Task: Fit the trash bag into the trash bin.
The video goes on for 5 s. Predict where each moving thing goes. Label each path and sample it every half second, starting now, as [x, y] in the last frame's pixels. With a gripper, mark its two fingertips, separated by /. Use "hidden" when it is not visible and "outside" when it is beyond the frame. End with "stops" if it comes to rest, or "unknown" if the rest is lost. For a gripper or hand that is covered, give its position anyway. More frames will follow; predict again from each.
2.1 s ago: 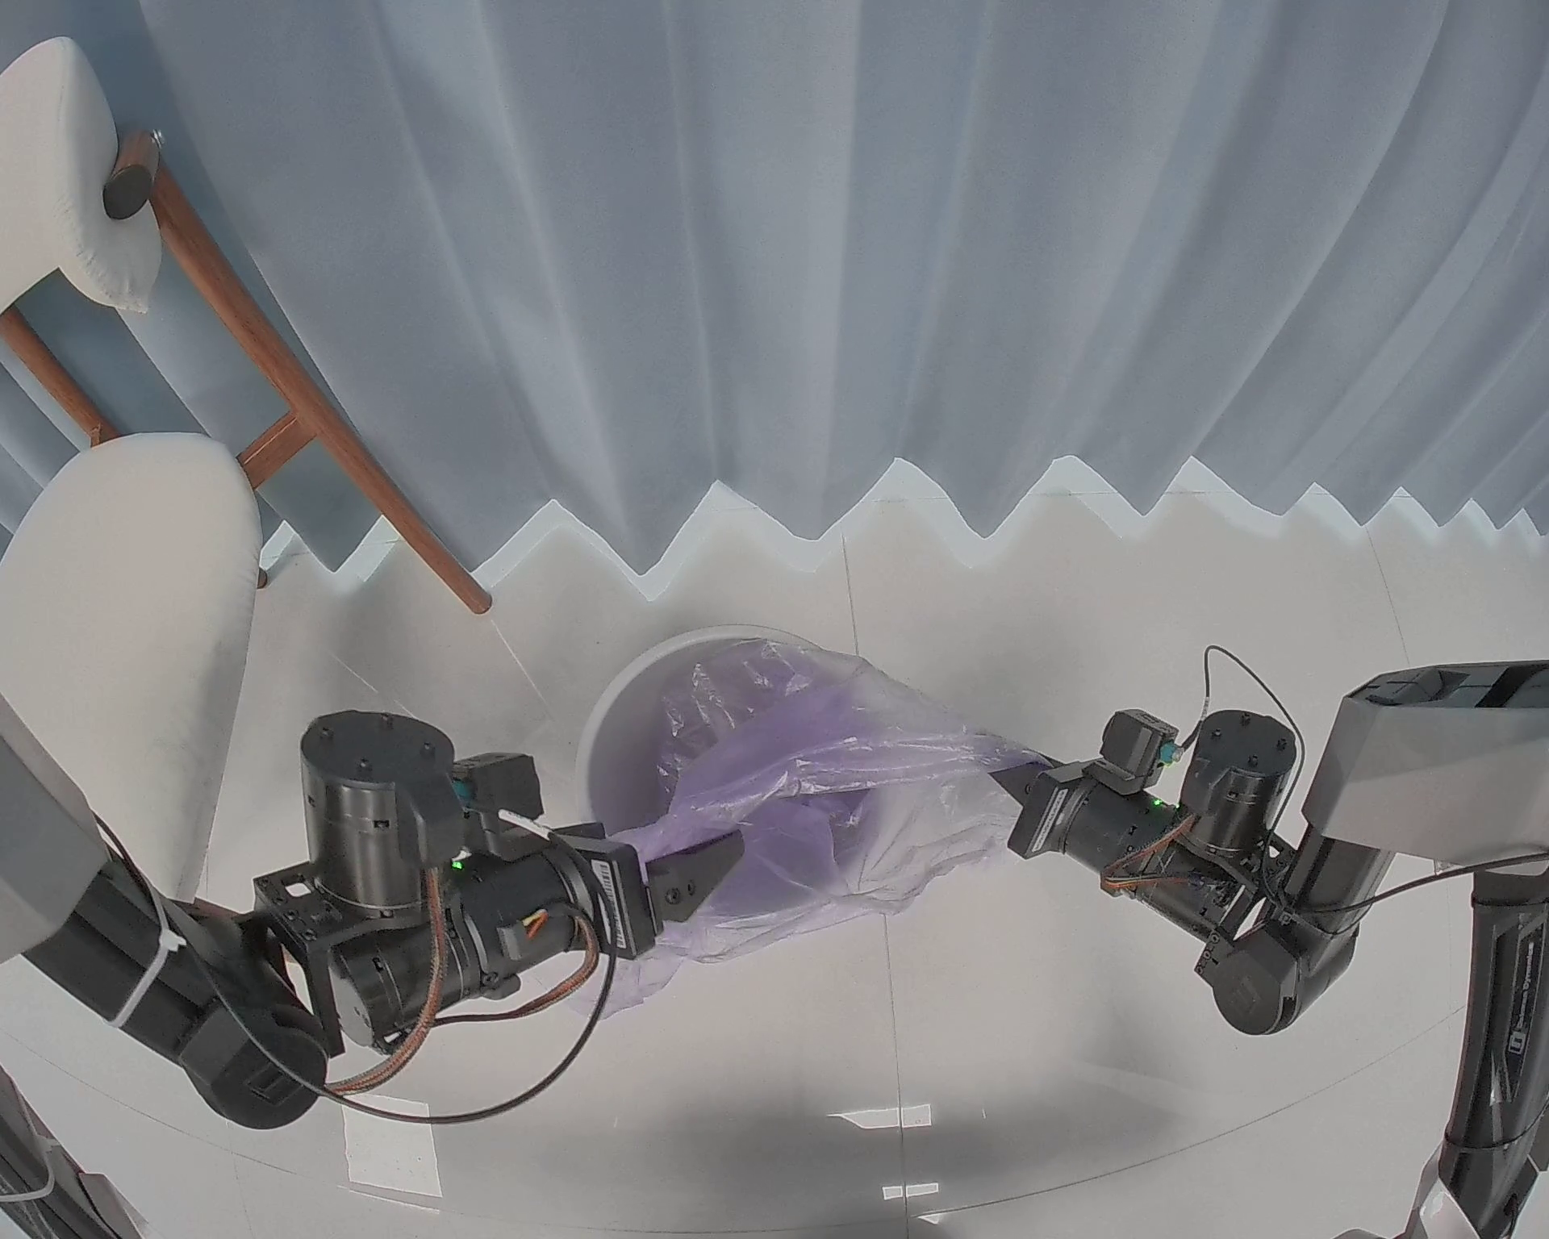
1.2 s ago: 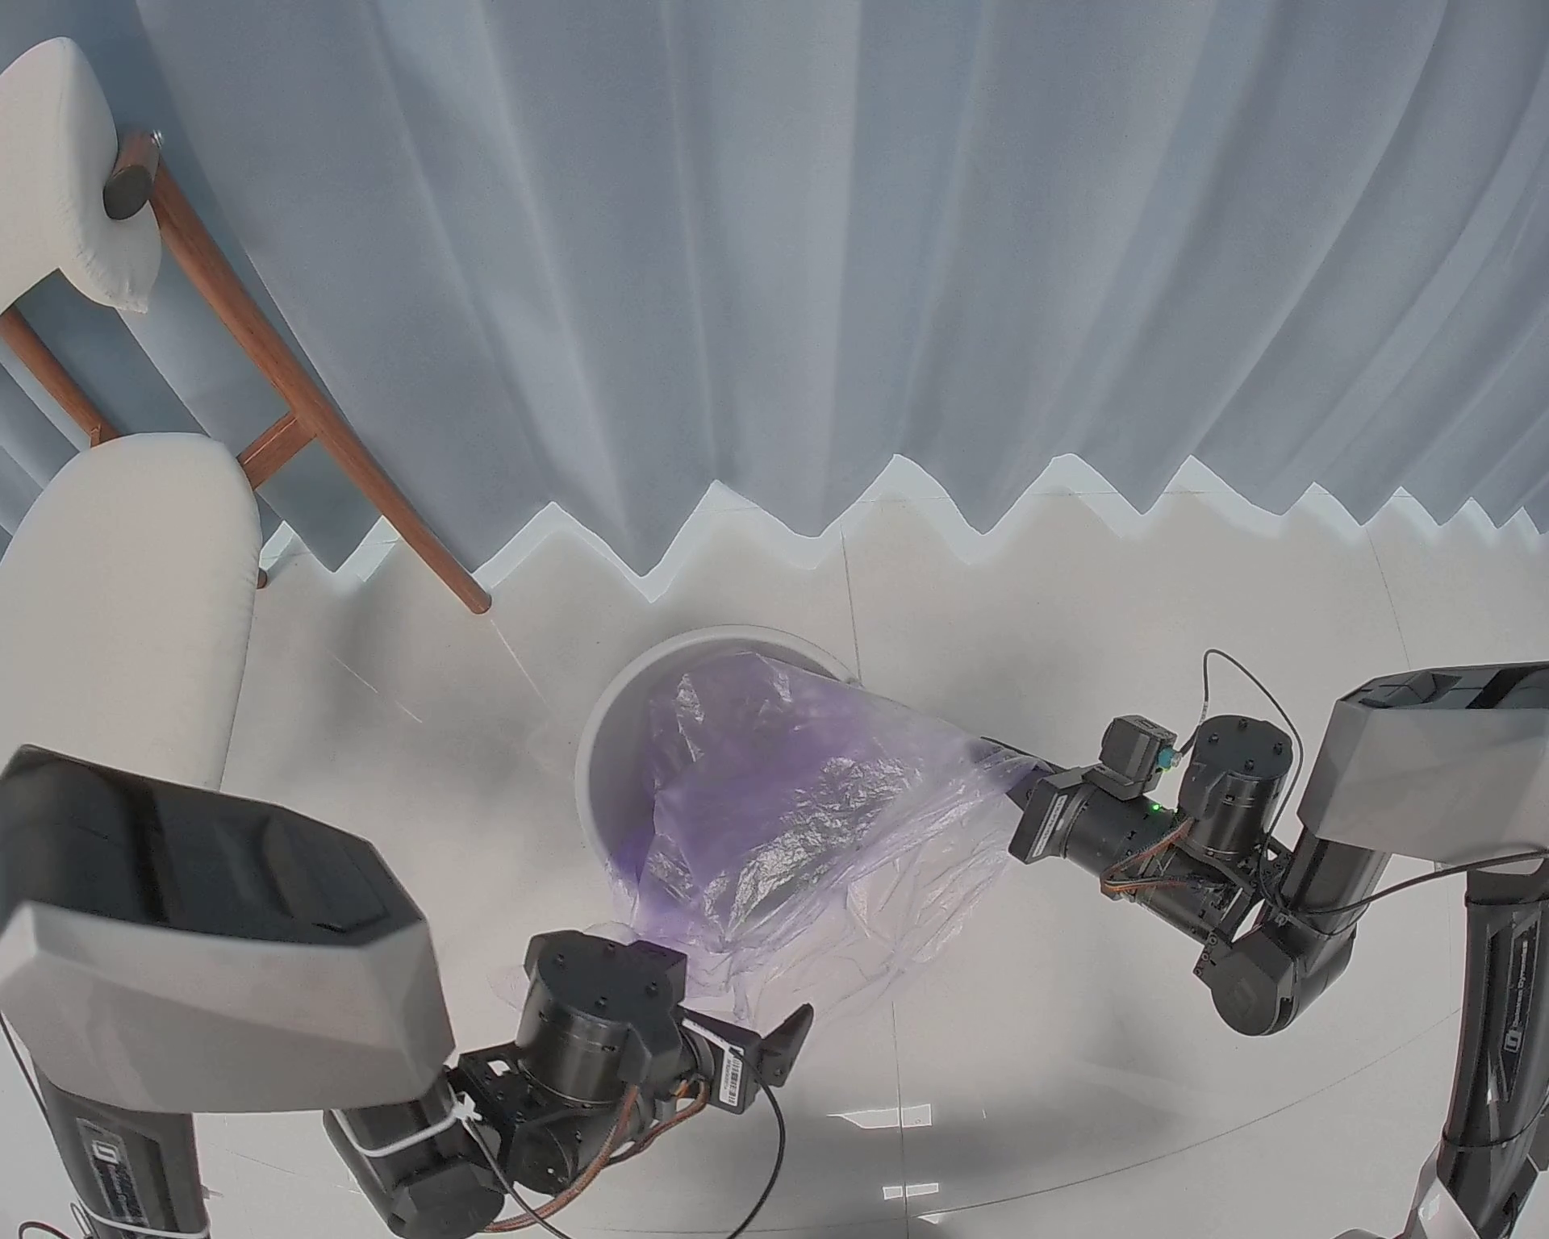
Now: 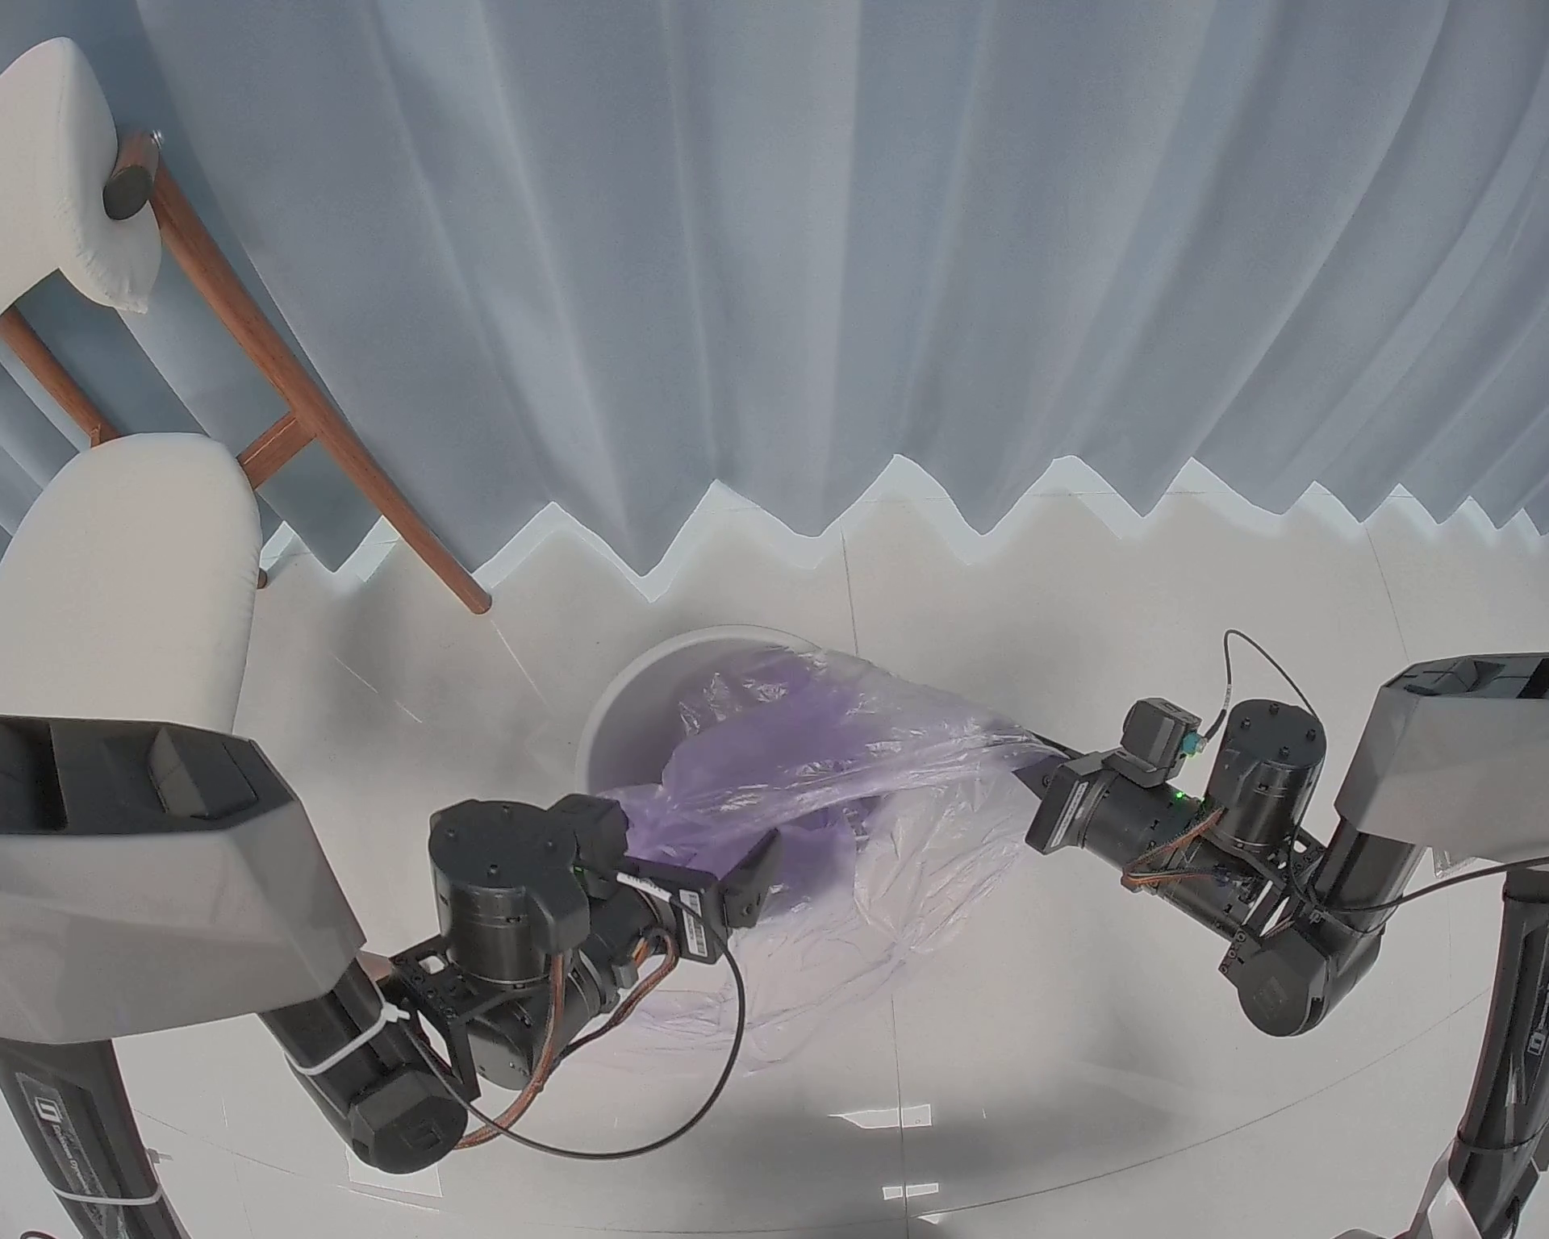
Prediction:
purple plastic trash bag: [789, 842] [787, 832] [786, 823] [784, 813] [784, 818] [784, 822] [781, 833] [775, 852] [788, 871] [816, 891] [841, 927]
round light gray trash bin: [733, 779] [733, 779] [733, 779] [733, 779] [733, 779] [733, 779] [737, 788] [745, 811] [767, 822] [799, 824] [825, 846]
robot's left gripper: [632, 814]/[769, 836] [636, 731]/[778, 743] [658, 731]/[807, 747] [665, 738]/[816, 757] [664, 746]/[814, 765] [668, 762]/[817, 784] [668, 762]/[817, 785] [669, 763]/[818, 786] [668, 757]/[818, 779] [629, 692]/[779, 711] [560, 629]/[706, 653]
robot's right gripper: [991, 738]/[996, 737] [946, 706]/[991, 702] [1010, 683]/[1074, 709] [958, 739]/[1038, 747] [895, 771]/[986, 753] [891, 761]/[984, 740] [846, 772]/[942, 747] [837, 768]/[879, 757] [892, 732]/[906, 729] [958, 715]/[973, 711] [964, 749]/[979, 743]

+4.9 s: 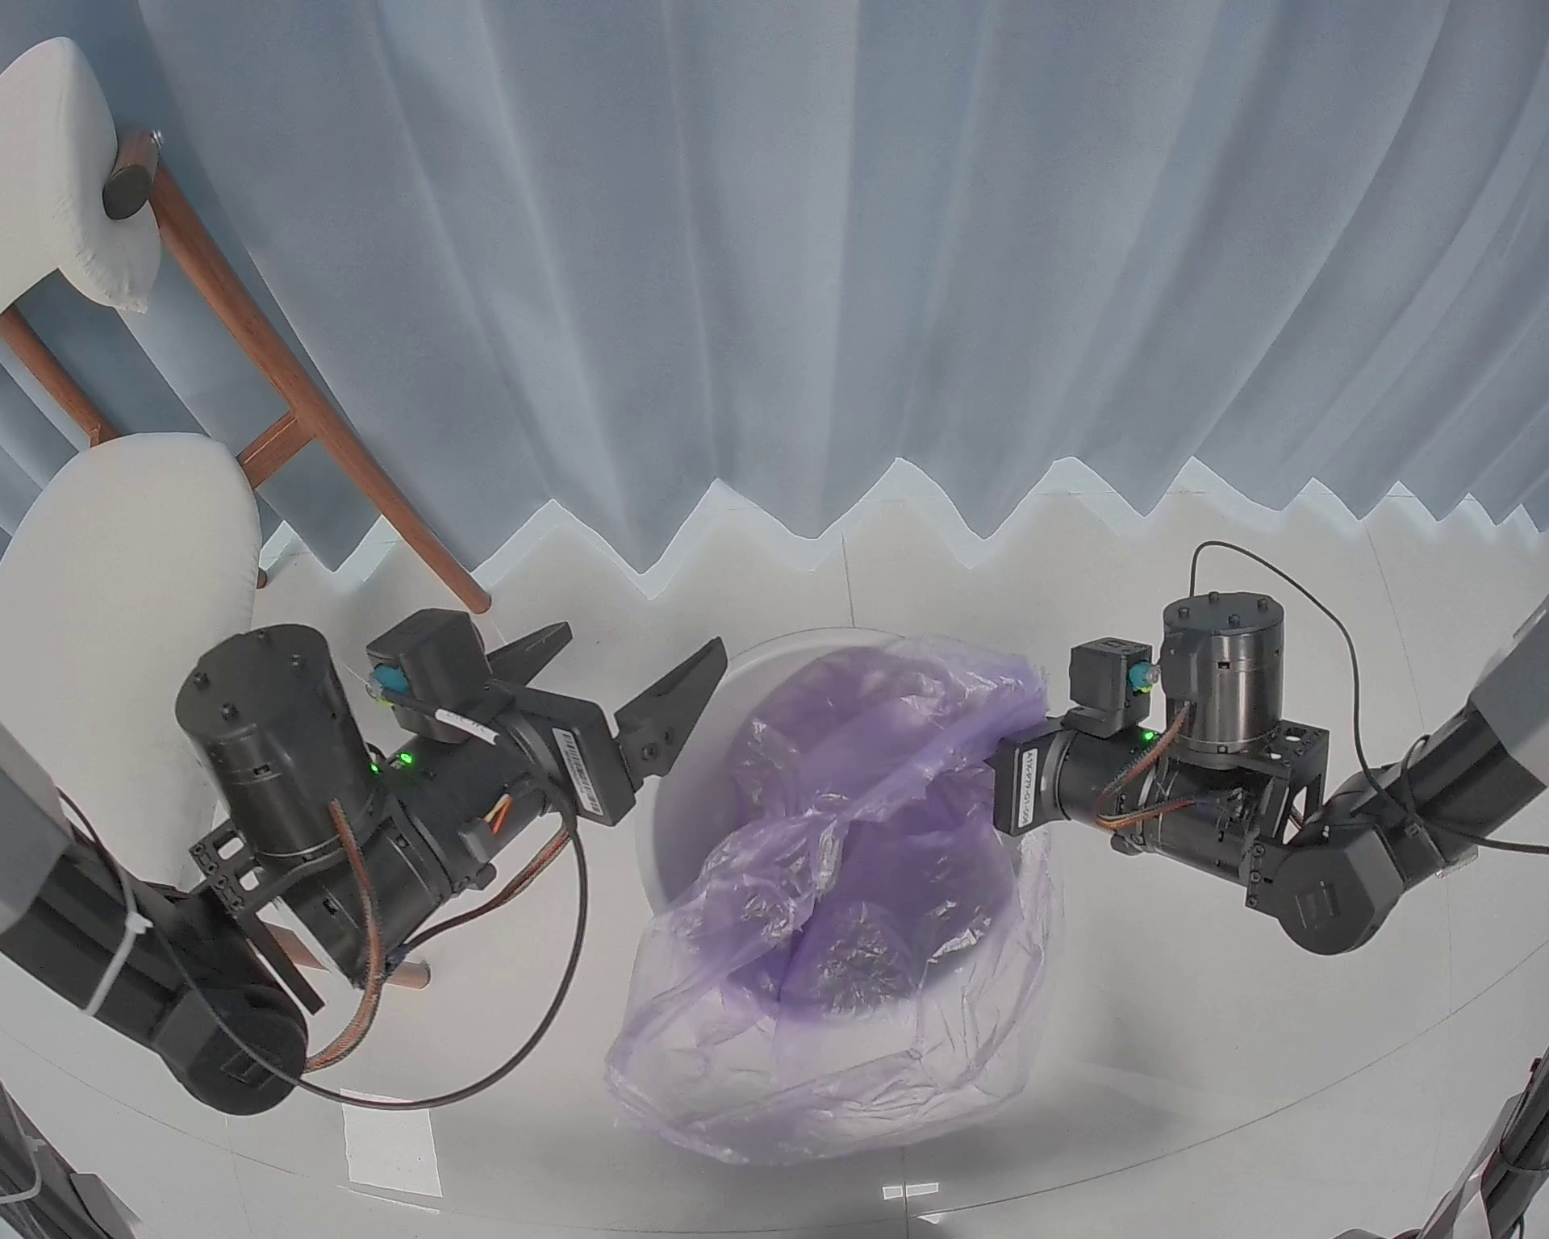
purple plastic trash bag: [837, 907] [841, 987] [825, 1028] [821, 1045] [821, 1056] [811, 1061] [801, 1055] [812, 1035] [831, 1002] [864, 930] [900, 830]
round light gray trash bin: [825, 825] [815, 924] [803, 988] [803, 1012] [793, 1029] [788, 1046] [787, 1060] [794, 1068] [815, 1033] [857, 932] [898, 824]
robot's left gripper: [567, 632]/[713, 653] [549, 655]/[684, 698] [625, 804]/[763, 895] [684, 954]/[815, 1082] [692, 959]/[822, 1067] [715, 914]/[721, 919] [671, 840]/[677, 843] [650, 808]/[656, 811] [641, 793]/[647, 796] [639, 760]/[645, 761] [548, 677]/[655, 683]
robot's right gripper: [963, 733]/[978, 728] [931, 809]/[947, 801] [913, 868]/[929, 859] [903, 879]/[919, 870] [875, 900]/[891, 890] [882, 918]/[898, 907] [861, 947]/[877, 933] [891, 955]/[906, 939] [934, 909]/[948, 891] [1007, 796]/[1021, 781] [1046, 712]/[1061, 701]

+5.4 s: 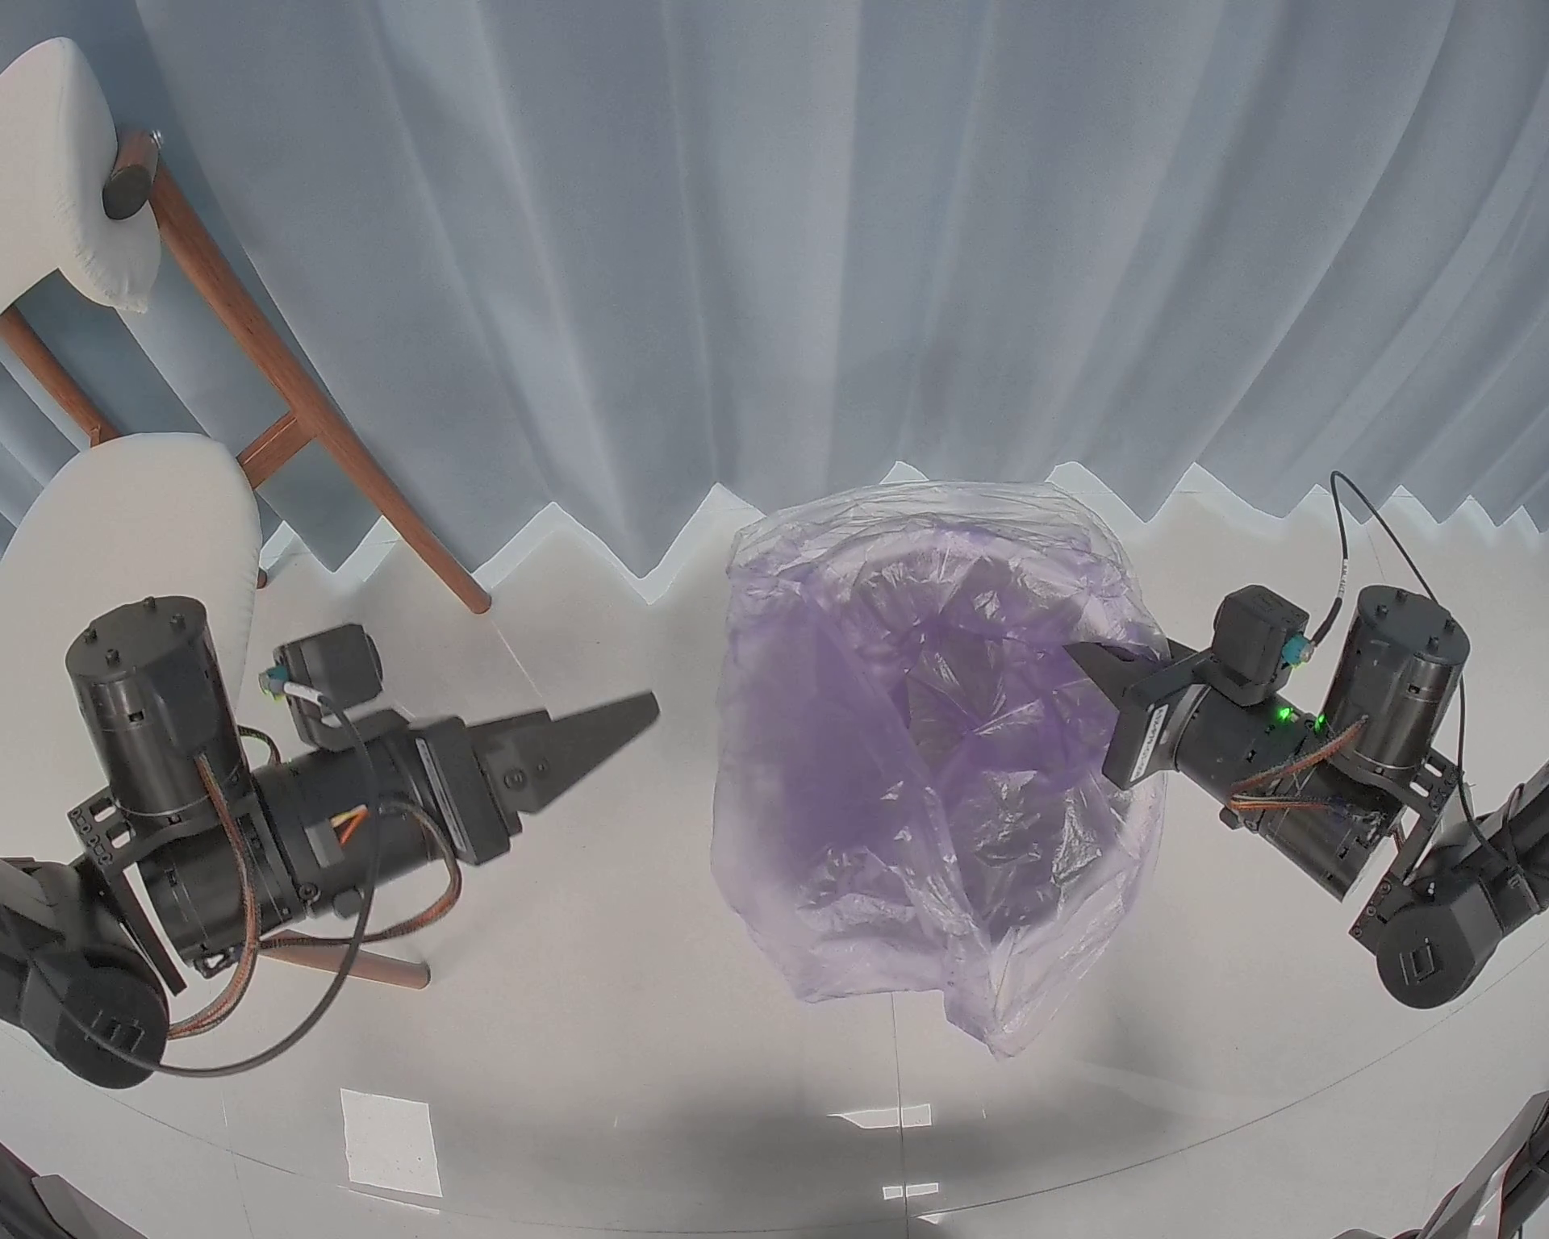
purple plastic trash bag: [929, 750] [885, 821] [874, 850] [870, 868] [873, 868] [900, 809] [917, 777] [920, 789] [919, 812] [917, 820] [915, 808]
round light gray trash bin: [932, 738] [889, 803] [881, 831] [874, 851] [874, 852] [909, 786] [928, 753] [932, 762] [930, 781] stops
robot's left gripper: [547, 716]/[649, 709] [641, 789]/[756, 748] [685, 864]/[850, 817] [700, 930]/[877, 896] [796, 935]/[808, 934] [702, 1008]/[711, 1007] [615, 967]/[623, 967] [579, 874]/[722, 887] [692, 811]/[885, 853] [724, 804]/[915, 845] [766, 832]/[777, 834]
robot's right gripper: [1069, 634]/[1085, 628] [1004, 703]/[1021, 694] [986, 732]/[1003, 721] [970, 748]/[987, 737] [973, 745]/[990, 734] [1036, 670]/[1053, 661] [1056, 632]/[1073, 624] [1053, 642]/[1069, 634] [1059, 675]/[1076, 667] stops

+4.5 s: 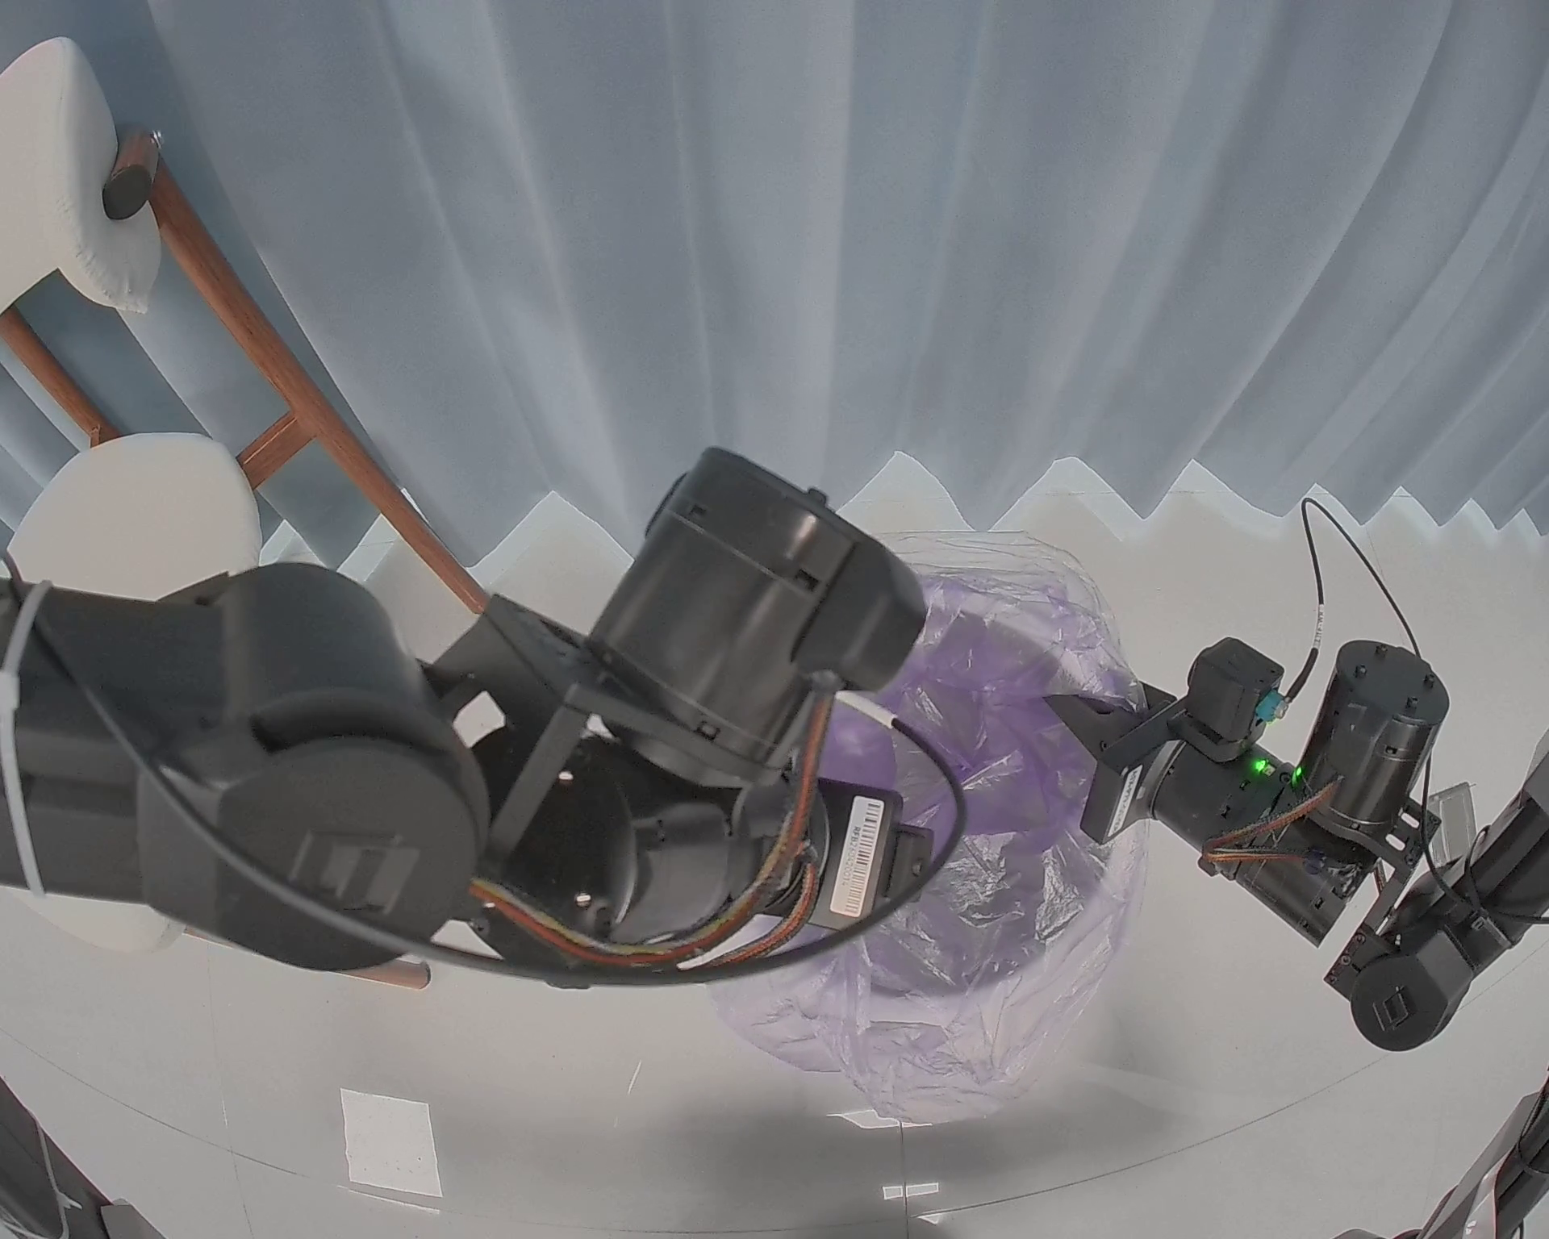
purple plastic trash bag: [917, 820] [915, 808] [905, 757] [904, 726] [902, 695] [900, 663] [886, 684] [883, 663] [891, 668] [888, 742] [884, 763]
round light gray trash bin: [927, 791] [927, 787] [934, 748] [933, 696] [933, 644] [932, 593] [930, 600] [934, 582] [930, 589] [911, 672] [893, 708]
robot's left gripper: [724, 804]/[915, 845] [766, 832]/[777, 834] [634, 789]/[644, 790] [626, 808]/[635, 808] [645, 783]/[654, 783] [606, 836]/[615, 838] [617, 906]/[626, 911] [592, 854]/[604, 859] [531, 786]/[689, 832] [546, 674]/[707, 702] [590, 740]/[758, 761]
robot's right gripper: [1048, 682]/[1064, 673] [1049, 677]/[1066, 668] [1075, 636]/[1089, 631] [1080, 594]/[1091, 595] [1080, 545]/[1090, 549] [1109, 505]/[1117, 515] [1105, 518]/[1113, 527] [1098, 508]/[1105, 518] [1104, 498]/[1110, 509] [1076, 577]/[1087, 580] [1045, 616]/[1058, 615]

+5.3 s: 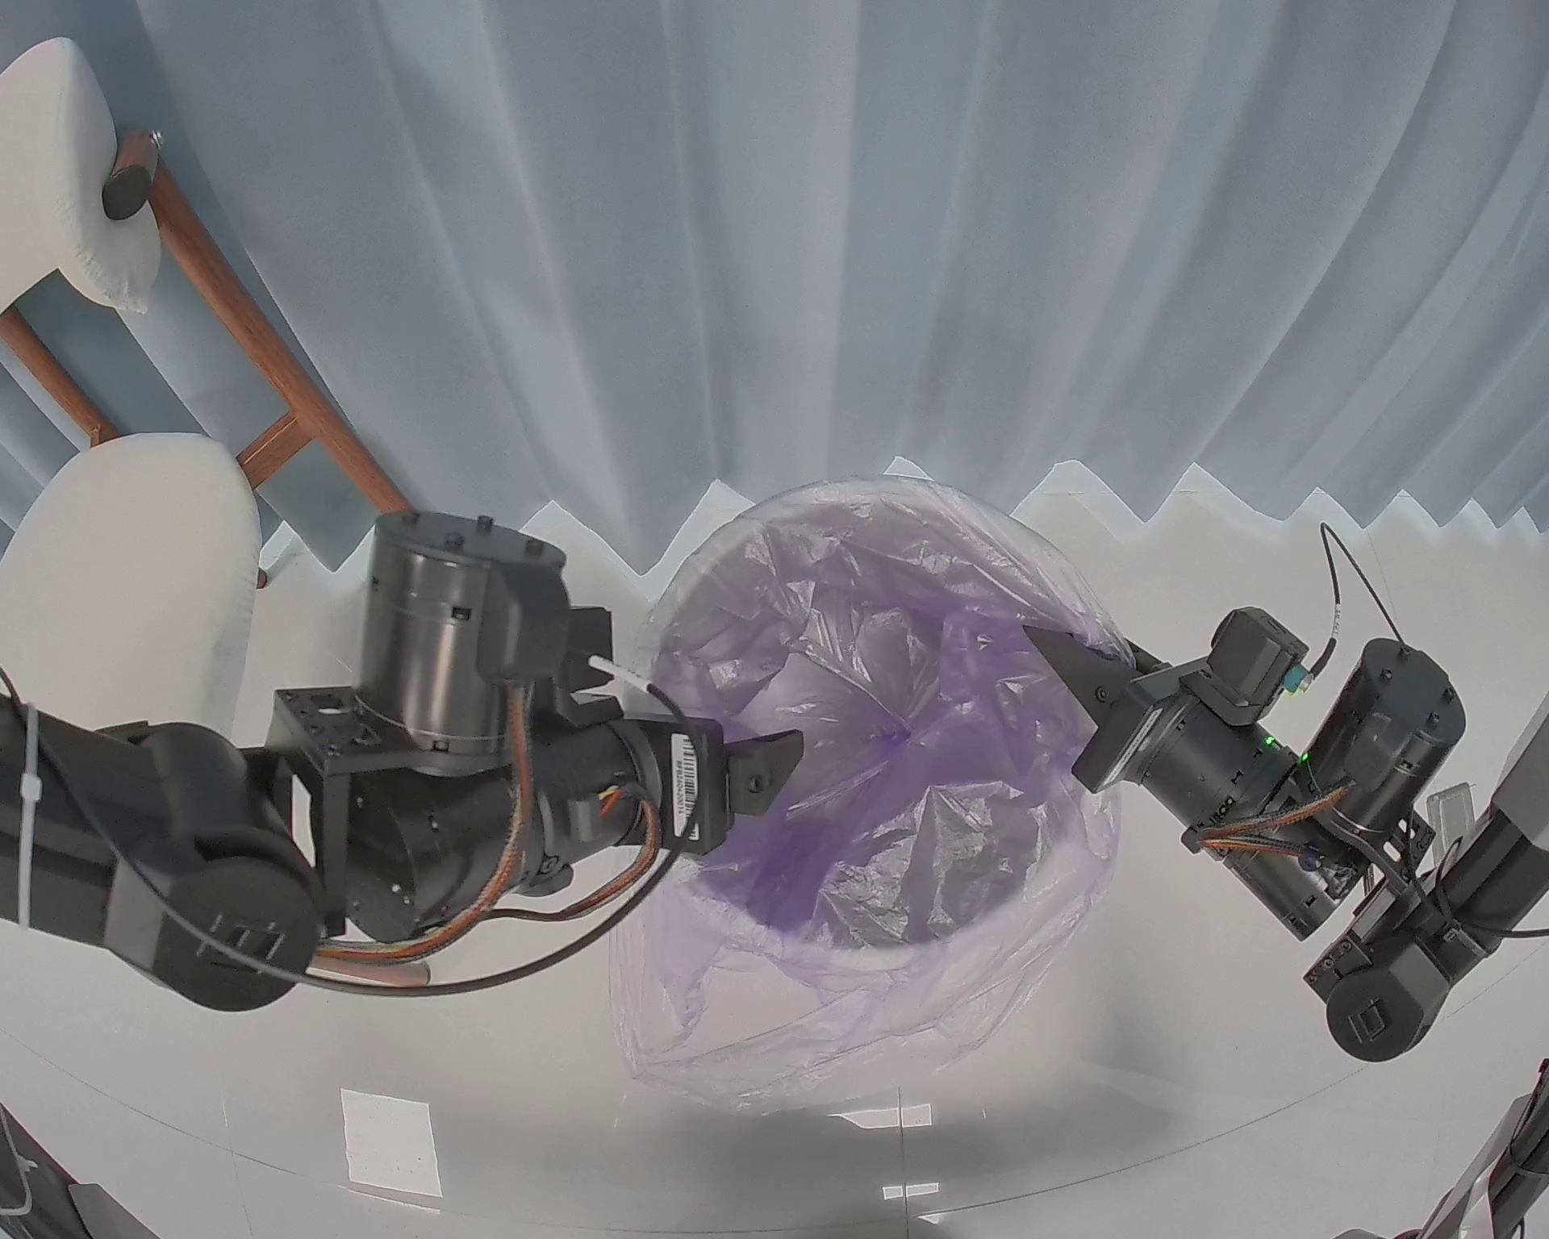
purple plastic trash bag: [867, 789] [879, 784] [834, 801] [789, 818] [760, 813] [753, 777] [752, 746] [745, 735] [746, 724] [749, 713] [753, 702]
round light gray trash bin: [879, 731] [886, 724] [842, 748] [798, 772] [769, 774] [763, 741] [762, 714] [755, 705] [755, 697] [759, 689] [762, 680]
robot's left gripper: [626, 727]/[791, 743] [693, 735]/[749, 739] [690, 742]/[712, 743] [602, 725]/[622, 724] [570, 663]/[588, 661] [563, 640]/[580, 638] [559, 608]/[576, 605] [561, 593]/[578, 590] [550, 566]/[566, 562] [537, 546]/[553, 541] [537, 549]/[553, 544]
robot's right gripper: [1035, 620]/[1049, 618] [1044, 611]/[1058, 608] [1016, 612]/[1071, 607] [979, 668]/[1048, 635] [1042, 684]/[1097, 664] [1055, 662]/[1106, 659] [1043, 674]/[1096, 670] [985, 735]/[1050, 713] [958, 781]/[1029, 756] [952, 772]/[1025, 752] [1010, 748]/[1079, 739]

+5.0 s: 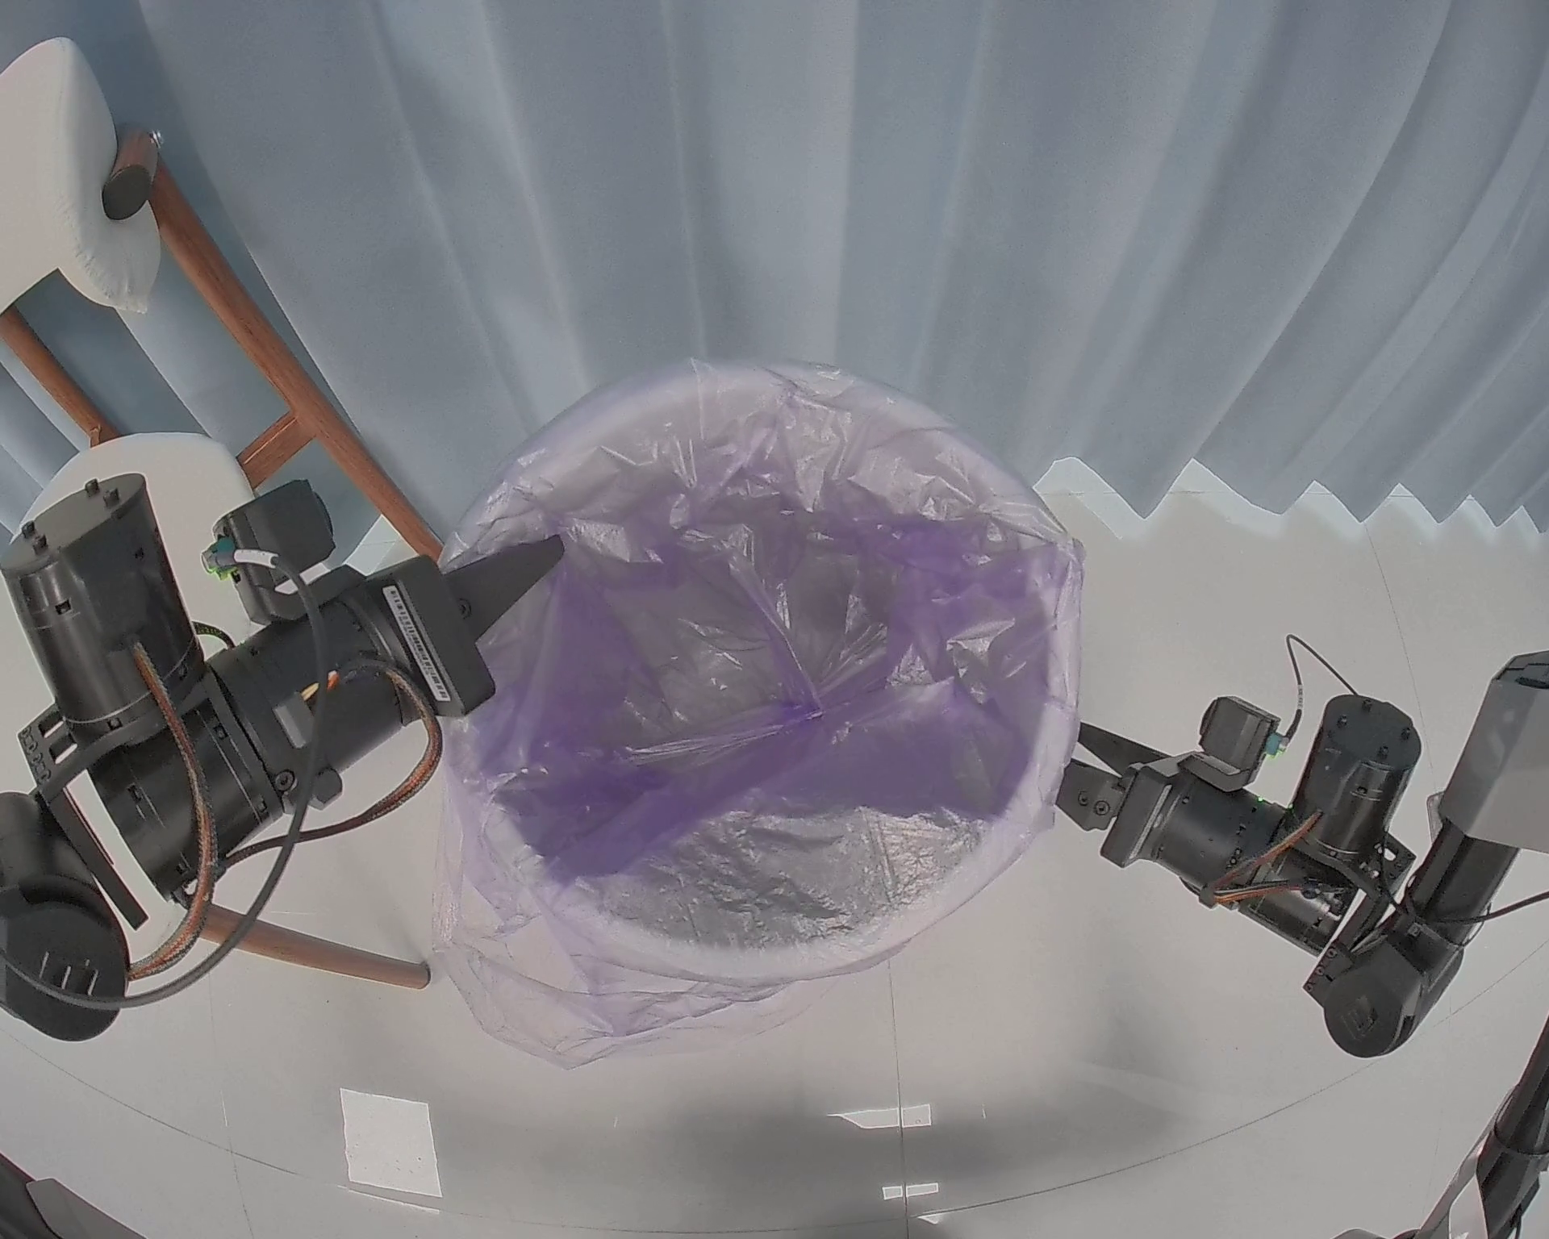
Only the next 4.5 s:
purple plastic trash bag: [753, 702] [753, 731] [768, 755] [791, 780] [789, 809] [771, 821] [757, 816] [748, 756] [743, 678] [736, 675]
round light gray trash bin: [762, 680] [766, 704] [781, 727] [803, 754] [806, 785] [792, 801] [784, 800] [779, 734] [774, 651] [767, 648]
robot's left gripper: [537, 549]/[553, 544] [554, 584]/[570, 580] [605, 619]/[621, 616] [645, 693]/[659, 691] [660, 722]/[674, 720] [623, 752]/[716, 742] [589, 682]/[694, 672] [529, 524]/[655, 509] [432, 428]/[554, 387] [365, 399]/[470, 345]
robot's right gripper: [1010, 748]/[1079, 739] [1070, 725]/[1135, 717] [1152, 629]/[1214, 632] [1155, 624]/[1217, 626] [1148, 633]/[1211, 634] [1149, 632]/[1212, 633] [1150, 634]/[1213, 636] [1133, 613]/[1199, 628] [1079, 620]/[1161, 625] [1036, 665]/[1118, 663]

